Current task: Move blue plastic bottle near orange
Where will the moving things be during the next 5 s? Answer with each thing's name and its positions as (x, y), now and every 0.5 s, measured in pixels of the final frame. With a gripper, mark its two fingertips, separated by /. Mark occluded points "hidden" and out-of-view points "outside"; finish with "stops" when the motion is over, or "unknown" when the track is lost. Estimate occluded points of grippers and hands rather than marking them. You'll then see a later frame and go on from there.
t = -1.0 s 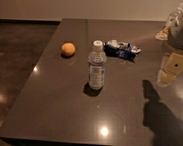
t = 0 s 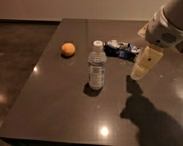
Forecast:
clear plastic bottle with blue and white label: (97, 67) (97, 67) (97, 67) (97, 67) (97, 67) (95, 64) (91, 56) (86, 47) (83, 43) (82, 43) (81, 43)
robot gripper with tan fingers: (135, 78)/(139, 34) (119, 79)/(124, 36) (110, 80)/(115, 39) (102, 79)/(107, 42) (92, 77)/(99, 46) (88, 71)/(93, 52) (82, 58)/(87, 48) (77, 50)/(82, 40) (75, 45)/(80, 35) (74, 44)/(79, 35) (73, 45)/(78, 35)

